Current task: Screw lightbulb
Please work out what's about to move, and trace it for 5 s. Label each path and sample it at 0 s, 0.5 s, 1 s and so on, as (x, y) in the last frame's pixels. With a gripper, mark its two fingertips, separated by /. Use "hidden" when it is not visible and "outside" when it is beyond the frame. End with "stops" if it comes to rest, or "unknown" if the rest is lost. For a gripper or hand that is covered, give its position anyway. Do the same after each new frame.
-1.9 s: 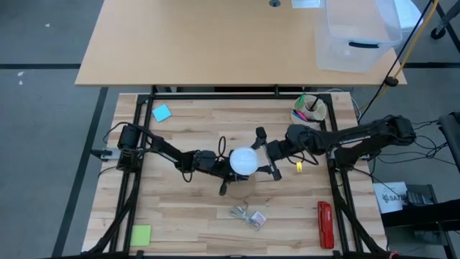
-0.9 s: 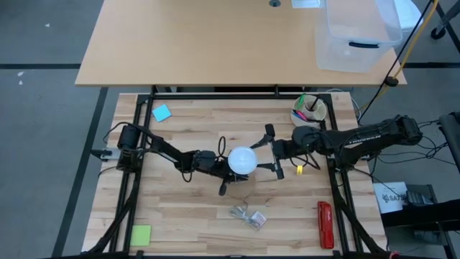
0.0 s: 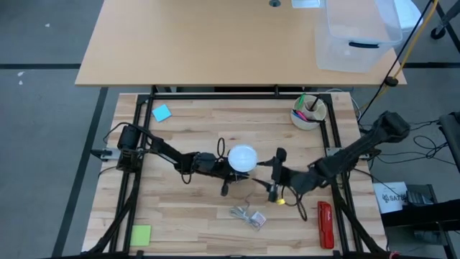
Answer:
white light bulb: (242, 158) (242, 152) (242, 149) (241, 147) (240, 148) (239, 151) (237, 152) (241, 152) (244, 152) (247, 154) (243, 155)
lamp with round wooden base: (241, 175) (240, 168) (240, 166) (240, 165) (240, 165) (240, 166) (240, 168) stops
robot's left gripper: (248, 174)/(247, 176) (248, 166)/(248, 168) (247, 162)/(248, 163) (247, 160)/(247, 161) (247, 161)/(247, 162) (247, 164)/(247, 166) (247, 168)/(247, 169) (247, 172)/(247, 173) stops
robot's right gripper: (252, 178)/(255, 165) (245, 174)/(252, 163) (238, 164)/(247, 151) (233, 156)/(241, 144) (234, 154)/(238, 146) (234, 159)/(236, 150) (232, 161)/(231, 151) (235, 161)/(232, 151) (241, 160)/(237, 144) (251, 164)/(247, 148) (253, 171)/(253, 154)

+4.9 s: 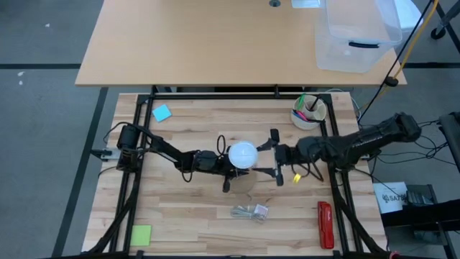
white light bulb: (243, 155) (243, 155) (241, 148) (239, 143) (239, 142) (238, 143) (237, 147) (238, 151) (240, 153) stops
lamp with round wooden base: (242, 171) (242, 171) (241, 167) (240, 163) (240, 161) (240, 162) (239, 164) (240, 167) stops
robot's left gripper: (247, 173)/(247, 174) (247, 172)/(247, 173) (247, 166)/(248, 167) (246, 158)/(247, 160) (246, 157)/(246, 158) (246, 158)/(246, 159) (247, 163)/(247, 165) (247, 170)/(247, 172) stops
robot's right gripper: (252, 169)/(250, 152) (254, 173)/(260, 159) (243, 170)/(251, 158) (237, 159)/(245, 148) (234, 148)/(244, 139) (233, 149)/(238, 143) (232, 154)/(236, 147) (232, 159)/(235, 150) (235, 161)/(236, 151) (238, 161)/(241, 145) (244, 166)/(246, 150)

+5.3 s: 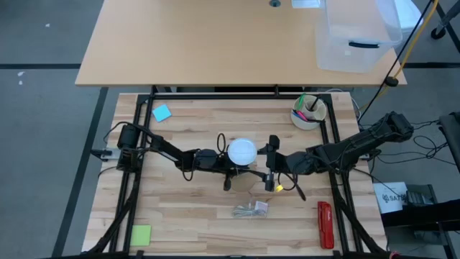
white light bulb: (241, 152) (241, 152) (241, 151) (241, 149) (241, 147) (240, 144) (239, 143) (237, 144) (236, 146) (235, 151) (236, 156)
robot's left gripper: (247, 172)/(247, 174) (247, 172)/(247, 174) (247, 171)/(247, 173) (247, 169)/(247, 170) (247, 162)/(247, 164) (246, 159)/(247, 160) (246, 159)/(247, 160) (246, 160)/(247, 162) (247, 165)/(247, 166) (247, 169)/(247, 171) (247, 175)/(247, 176)
robot's right gripper: (247, 170)/(249, 154) (253, 176)/(257, 160) (256, 182)/(263, 172) (247, 174)/(256, 165) (240, 166)/(251, 154) (234, 156)/(245, 144) (234, 150)/(245, 139) (232, 149)/(241, 138) (231, 151)/(238, 141) (232, 158)/(237, 146) (235, 163)/(237, 150)

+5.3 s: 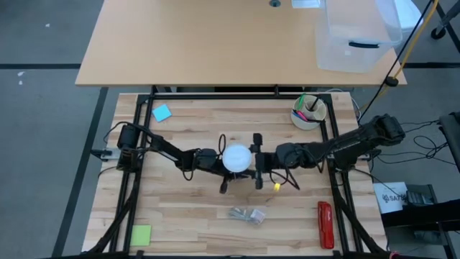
robot's left gripper: (246, 179)/(246, 181) (246, 181)/(245, 183) (246, 181)/(245, 182) (246, 179)/(245, 182) (247, 176)/(244, 189) (241, 177)/(239, 189) (236, 179)/(235, 184) (227, 177)/(227, 177) (220, 173)/(220, 173) (225, 164)/(225, 164) (225, 164)/(225, 164)
robot's right gripper: (233, 166)/(233, 154) (234, 173)/(232, 159) (243, 170)/(243, 152) (248, 178)/(247, 160) (250, 184)/(249, 165) (252, 187)/(251, 169) (253, 187)/(252, 169) (253, 189)/(252, 170) (256, 189)/(256, 171) (249, 184)/(254, 167) (241, 177)/(250, 163)

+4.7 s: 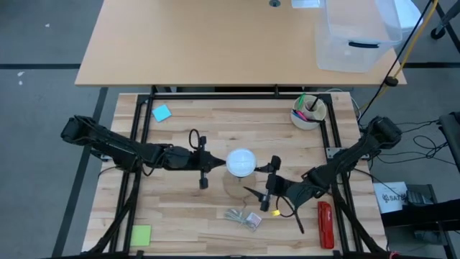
white light bulb: (241, 163) (241, 163) (241, 163) (239, 163) (239, 164) (238, 167) (238, 167) (238, 166) (237, 166) (235, 170) (233, 179)
robot's left gripper: (226, 163)/(226, 163) (225, 164)/(225, 164) (225, 164)/(225, 164) (225, 164)/(225, 164) (224, 168)/(224, 168) (228, 173)/(228, 176) (237, 172)/(237, 182) (242, 173)/(242, 182) (244, 171)/(244, 176) (244, 177)/(244, 181) (243, 186)/(242, 190)
robot's right gripper: (244, 186)/(249, 169) (240, 176)/(250, 163) (232, 171)/(244, 159) (235, 167)/(240, 161) (234, 168)/(240, 162) (234, 170)/(239, 163) (234, 170)/(239, 163) (234, 170)/(239, 162) (234, 169)/(239, 162) (232, 173)/(237, 165) (233, 184)/(234, 174)

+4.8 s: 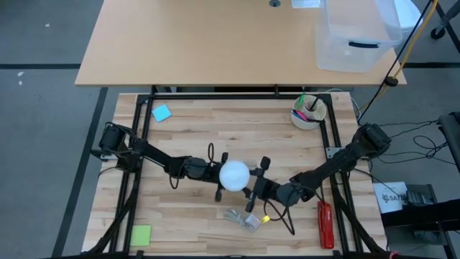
white light bulb: (234, 176) (231, 184) (235, 174) (239, 165) (243, 155) (244, 157) (244, 160) stops
robot's left gripper: (243, 182)/(243, 186) (241, 190)/(240, 194) (240, 192)/(239, 195) (242, 181)/(242, 184) (243, 174)/(242, 176) stops
robot's right gripper: (232, 180)/(235, 171) (231, 187)/(230, 177) (231, 186)/(227, 177) (240, 171)/(236, 163) (242, 167)/(237, 159) (242, 169)/(237, 161) (243, 171)/(238, 163) (244, 178)/(235, 165) (240, 180)/(234, 164) (238, 178)/(238, 161) (247, 173)/(253, 157)

